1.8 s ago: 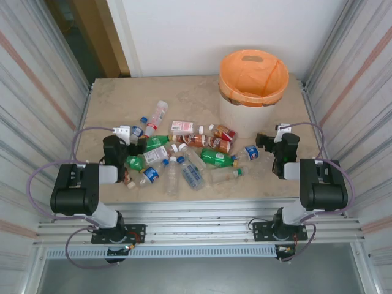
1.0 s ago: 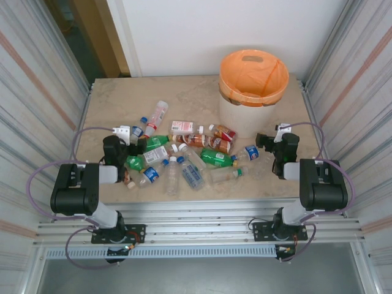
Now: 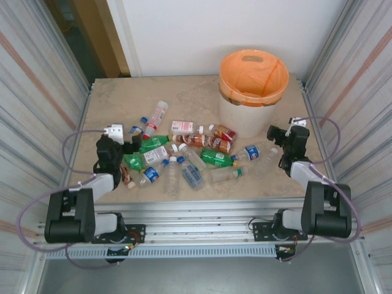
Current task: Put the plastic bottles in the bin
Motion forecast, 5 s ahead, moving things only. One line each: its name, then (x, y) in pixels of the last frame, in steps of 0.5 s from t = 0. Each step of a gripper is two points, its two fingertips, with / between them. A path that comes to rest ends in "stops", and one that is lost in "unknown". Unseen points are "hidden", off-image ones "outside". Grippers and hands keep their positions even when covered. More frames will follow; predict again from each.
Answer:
clear bottle with white cap: (265, 164) (265, 164) (265, 164) (265, 164) (266, 164) (274, 153) (286, 134) (273, 103) (259, 71) hidden hidden
robot's left gripper: (115, 132)/(136, 133) (103, 140)/(125, 134) (101, 152)/(121, 142) (101, 156)/(120, 145) (101, 156)/(120, 145) (99, 157)/(118, 146) (97, 157)/(116, 144) (96, 158)/(116, 145) (97, 159)/(116, 146) (98, 162)/(117, 149) (98, 162)/(118, 149)
robot's right gripper: (275, 127)/(295, 133) (286, 137)/(306, 149) (261, 159)/(281, 170) (257, 163)/(272, 172) (258, 161)/(272, 171) (260, 162)/(270, 169) (281, 129)/(292, 136) (284, 69)/(296, 75) (255, 53)/(267, 55) (241, 75)/(252, 76) (237, 80)/(253, 80)

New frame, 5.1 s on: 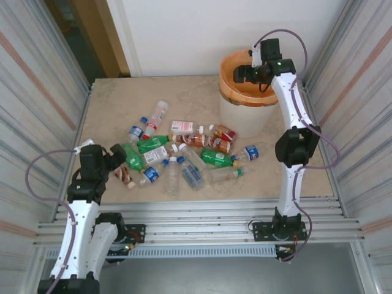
brown coffee bottle: (123, 173) (123, 173) (123, 173) (123, 173) (122, 174) (124, 169) (140, 151) (151, 138) (155, 133) (183, 111) (242, 59)
robot's left gripper: (98, 163)/(118, 150) (99, 167)/(118, 153) (109, 171)/(124, 159) (111, 171)/(122, 160) (113, 172)/(121, 163) (110, 168)/(117, 160) (125, 148)/(133, 141) (154, 132)/(163, 128) (153, 128)/(162, 123) (133, 129)/(150, 123) (116, 138)/(137, 130)
robot's right gripper: (237, 77)/(254, 77) (241, 67)/(262, 67) (256, 70)/(280, 70) (257, 87)/(283, 89) (249, 93)/(274, 93) (237, 102)/(261, 100) (187, 136)/(206, 126) (158, 157)/(171, 147) (158, 149)/(162, 146) (179, 132)/(184, 130) (239, 71)/(247, 70)

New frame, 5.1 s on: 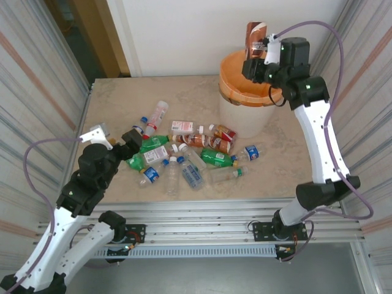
brown coffee bottle: (255, 48) (253, 57) (248, 74) (243, 87) (240, 89) hidden hidden hidden hidden hidden hidden
green bottle with yellow cap: (132, 157) (132, 157) (132, 157) (132, 157) (132, 157) (132, 157) (130, 159) (127, 162) (123, 154) (138, 138) (148, 130)
robot's left gripper: (116, 139)/(136, 130) (115, 141)/(135, 131) (118, 144)/(138, 134) (115, 149)/(135, 138) (117, 159)/(134, 148) (122, 161)/(136, 151) (122, 163)/(135, 154) (123, 163)/(132, 156) (116, 157)/(126, 149) (135, 137)/(145, 132) (144, 127)/(153, 122)
robot's right gripper: (245, 66)/(253, 66) (247, 71)/(253, 72) (243, 86)/(250, 86) (238, 87)/(251, 87) (247, 75)/(265, 74) (254, 77)/(279, 76) (245, 85)/(270, 83) (241, 85)/(266, 81) (233, 89)/(259, 83) (195, 127)/(213, 120) (164, 150)/(176, 143)

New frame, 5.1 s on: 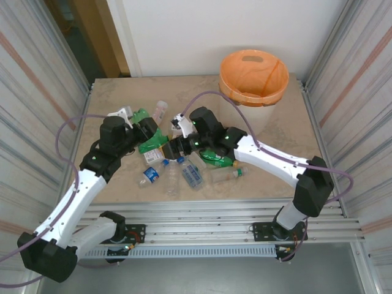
green bottle with yellow cap: (149, 129) (150, 129) (153, 126) (178, 110) (233, 70) (256, 55) (249, 66) (246, 71) (245, 75) hidden hidden
robot's left gripper: (146, 127)/(155, 122) (149, 127)/(158, 122) (145, 125)/(161, 117) (132, 116)/(150, 109) (123, 119)/(144, 112) (122, 120)/(144, 113) (127, 123)/(148, 118) (124, 124)/(144, 117) (125, 125)/(145, 119) (124, 120)/(144, 120) (124, 127)/(141, 128)
robot's right gripper: (162, 151)/(172, 144) (157, 147)/(162, 144) (158, 145)/(163, 143) (181, 131)/(186, 129) (235, 83)/(243, 82) (256, 70)/(263, 71) (247, 81)/(253, 82) (247, 89)/(253, 89) (243, 90)/(256, 90) (246, 81)/(266, 80) (262, 75)/(288, 75)

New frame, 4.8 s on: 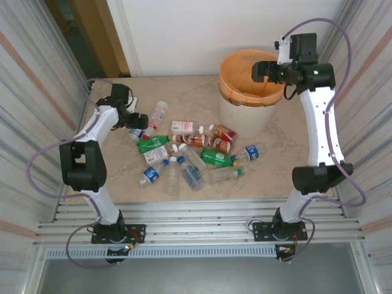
small bottle with blue label and cap: (137, 131) (134, 130) (132, 129) (131, 127) (133, 121) (150, 115) (188, 115) (195, 115) (195, 116) (232, 78) (257, 61)
robot's left gripper: (125, 124)/(144, 125) (126, 129)/(142, 130) (125, 135)/(140, 135) (127, 138)/(137, 138) (123, 130)/(133, 130) (148, 124)/(159, 125) (191, 124)/(200, 128) (198, 125)/(206, 129) (195, 124)/(209, 131) (174, 113)/(193, 124) (156, 115)/(177, 119)
robot's right gripper: (257, 72)/(282, 72) (266, 80)/(291, 82) (265, 82)/(291, 84) (263, 84)/(288, 86) (262, 83)/(287, 85) (245, 92)/(267, 93) (200, 101)/(214, 100) (192, 103)/(197, 102) (193, 103)/(197, 102) (236, 60)/(241, 60) (261, 41)/(267, 43)

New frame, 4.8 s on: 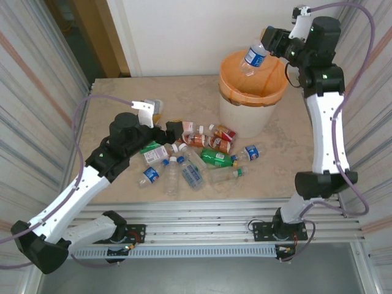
small bottle with blue label and cap: (257, 53) (257, 72) (256, 86) hidden hidden hidden hidden hidden hidden hidden hidden
clear bottle with red label and cap: (153, 119) (153, 119) (153, 119) (153, 119) (153, 119) (153, 119) (152, 119) (151, 118) (148, 117) (159, 111) (179, 110)
robot's left gripper: (161, 115)/(182, 122) (153, 117)/(173, 118) (145, 122)/(166, 120) (145, 115)/(165, 111) (149, 110)/(167, 108) (147, 114)/(163, 112) (147, 117)/(161, 117) (147, 119)/(156, 119) (145, 118)/(153, 119) (153, 105)/(162, 106) (181, 108)/(189, 109)
robot's right gripper: (265, 32)/(271, 33) (258, 61)/(264, 62) (253, 75)/(259, 75) (249, 76)/(263, 75) (254, 71)/(278, 71) (259, 83)/(284, 85) (259, 86)/(284, 88) (260, 86)/(285, 89) (260, 87)/(285, 90) (251, 88)/(273, 91) (209, 97)/(224, 98)

